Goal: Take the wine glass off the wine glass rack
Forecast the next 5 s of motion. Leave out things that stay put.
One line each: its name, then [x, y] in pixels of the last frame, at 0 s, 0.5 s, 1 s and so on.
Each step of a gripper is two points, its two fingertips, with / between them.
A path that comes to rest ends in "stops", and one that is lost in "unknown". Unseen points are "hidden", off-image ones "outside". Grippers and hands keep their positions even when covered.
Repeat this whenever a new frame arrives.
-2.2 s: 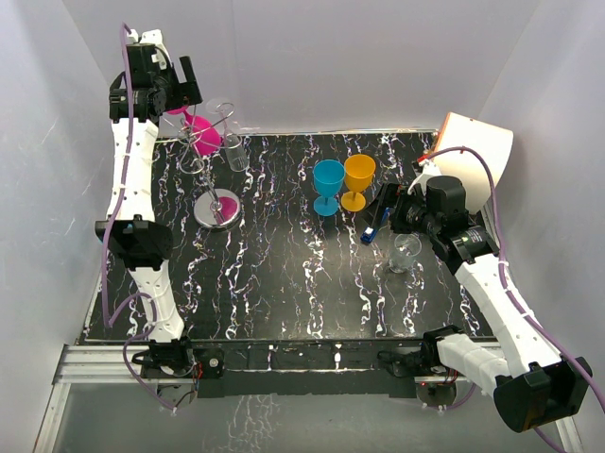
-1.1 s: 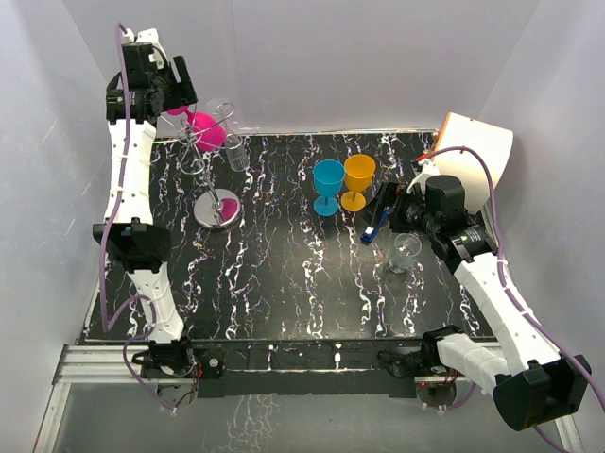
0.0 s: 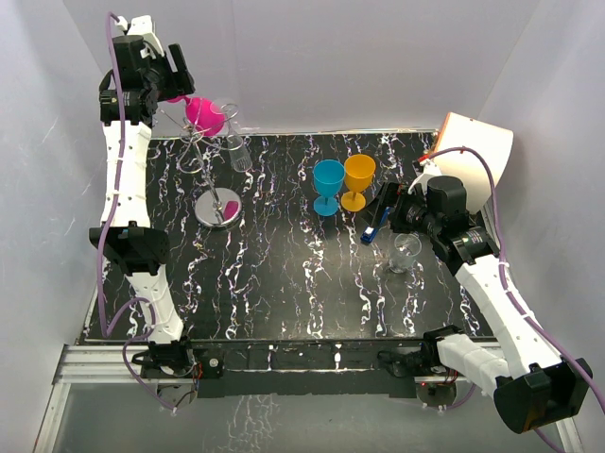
pink wine glass: [199, 112] [202, 113] [207, 115] [212, 115] [215, 121] [211, 121] [201, 128] [188, 125] [165, 122] [177, 95] [194, 64]
robot's left gripper: [164, 86]/[191, 81] [168, 86]/[195, 82] [175, 92]/[201, 88] [180, 85]/[206, 83] [185, 91]/[210, 90] [177, 92]/[204, 90] [169, 99]/[196, 96] [147, 98]/[175, 92] [125, 98]/[153, 89] [85, 59]/[118, 44] [115, 45]/[138, 27]

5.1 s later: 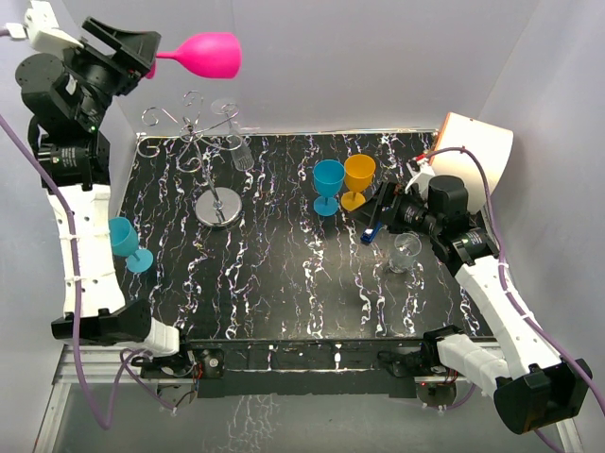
pink wine glass: [199, 56] [227, 100] [246, 139] [268, 172] [290, 204] [336, 228] [352, 231] [349, 221] stops
robot's left gripper: [136, 52]/[154, 34] [186, 96]/[186, 78] [194, 132]/[192, 119] [199, 150]/[198, 137] [197, 168]/[206, 150] [166, 186]/[192, 170] [163, 191]/[190, 174] [157, 192]/[186, 175] [158, 188]/[187, 171] [181, 155]/[202, 137] [209, 101]/[231, 84]
robot's right gripper: [350, 213]/[374, 216] [337, 165]/[344, 169] [288, 148]/[288, 145] [275, 155]/[275, 154] [295, 195]/[295, 195] [343, 248]/[344, 248] [343, 213]/[344, 213] [339, 215]/[341, 215] [331, 205]/[346, 200] [344, 211]/[377, 201] [346, 215]/[380, 205]

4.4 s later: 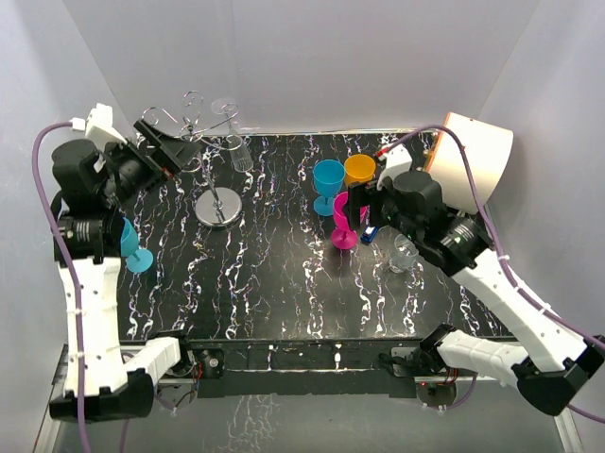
robot's left gripper: [176, 162]/[198, 144] [207, 109]/[228, 92] [200, 92]/[223, 80] [199, 105]/[214, 98] [199, 105]/[214, 98] [195, 98]/[217, 92] [204, 97]/[229, 94] [208, 106]/[235, 103] [207, 106]/[236, 102] [210, 108]/[240, 104] [213, 111]/[240, 108]
robot's right gripper: [344, 207]/[377, 196] [345, 216]/[380, 205] [346, 215]/[381, 205] [343, 221]/[376, 212] [339, 227]/[372, 218] [337, 229]/[368, 220] [334, 232]/[365, 223] stops

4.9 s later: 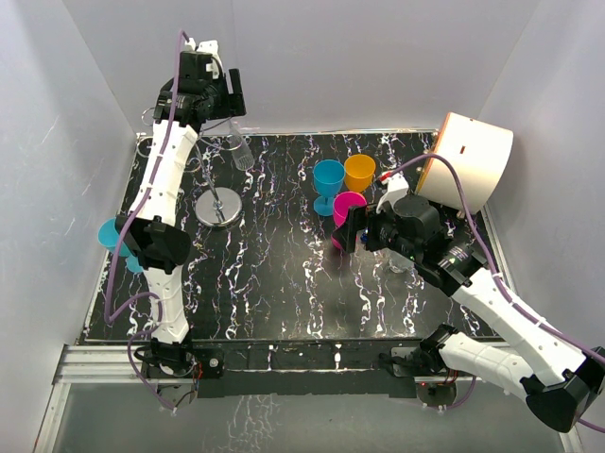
robot's left gripper: [214, 111]/[240, 108] [211, 110]/[240, 106] [209, 107]/[239, 100] [210, 105]/[236, 100] [214, 104]/[234, 100] [212, 103]/[232, 99] [208, 96]/[229, 92] [214, 91]/[234, 87] [220, 92]/[240, 89] stops

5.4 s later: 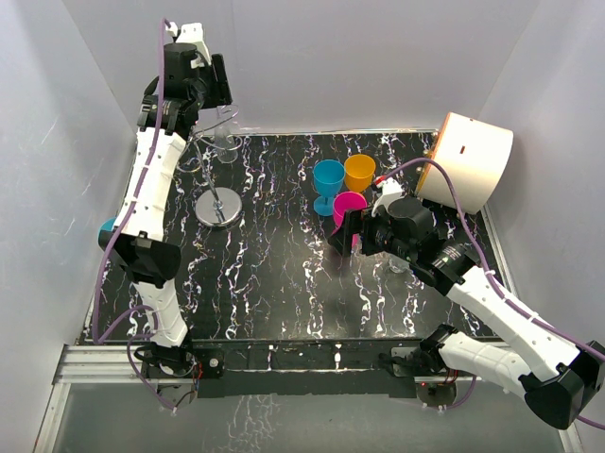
clear flute wine glass: [222, 130] [225, 120] [241, 110] [265, 110] [283, 116] [287, 130] [292, 144] [298, 162] [342, 210] [371, 256] [378, 258]
robot's left gripper: [204, 92]/[226, 90] [203, 82]/[224, 79] [217, 71]/[237, 68] [238, 70]/[255, 63] [241, 76]/[254, 65] [241, 92]/[248, 79] [240, 109]/[244, 97] [243, 142]/[249, 122] [201, 166]/[224, 154] [180, 173]/[208, 161] [182, 177]/[210, 164]
robot's right gripper: [329, 238]/[359, 231] [330, 238]/[359, 231] [329, 238]/[359, 231] [321, 231]/[349, 225] [310, 177]/[332, 180] [323, 142]/[331, 146] [321, 157]/[320, 158] [327, 170]/[327, 170] [359, 215]/[359, 215] [363, 266]/[364, 266] [382, 242]/[383, 242]

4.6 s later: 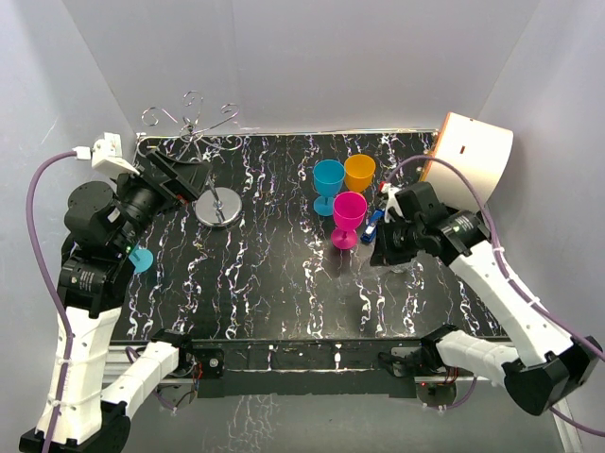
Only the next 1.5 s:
clear flute wine glass: [377, 261] [378, 257] [379, 252] [380, 249]
robot's right gripper: [371, 262]/[372, 262] [382, 242]/[383, 242] [376, 241]/[383, 240] [360, 210]/[397, 204]

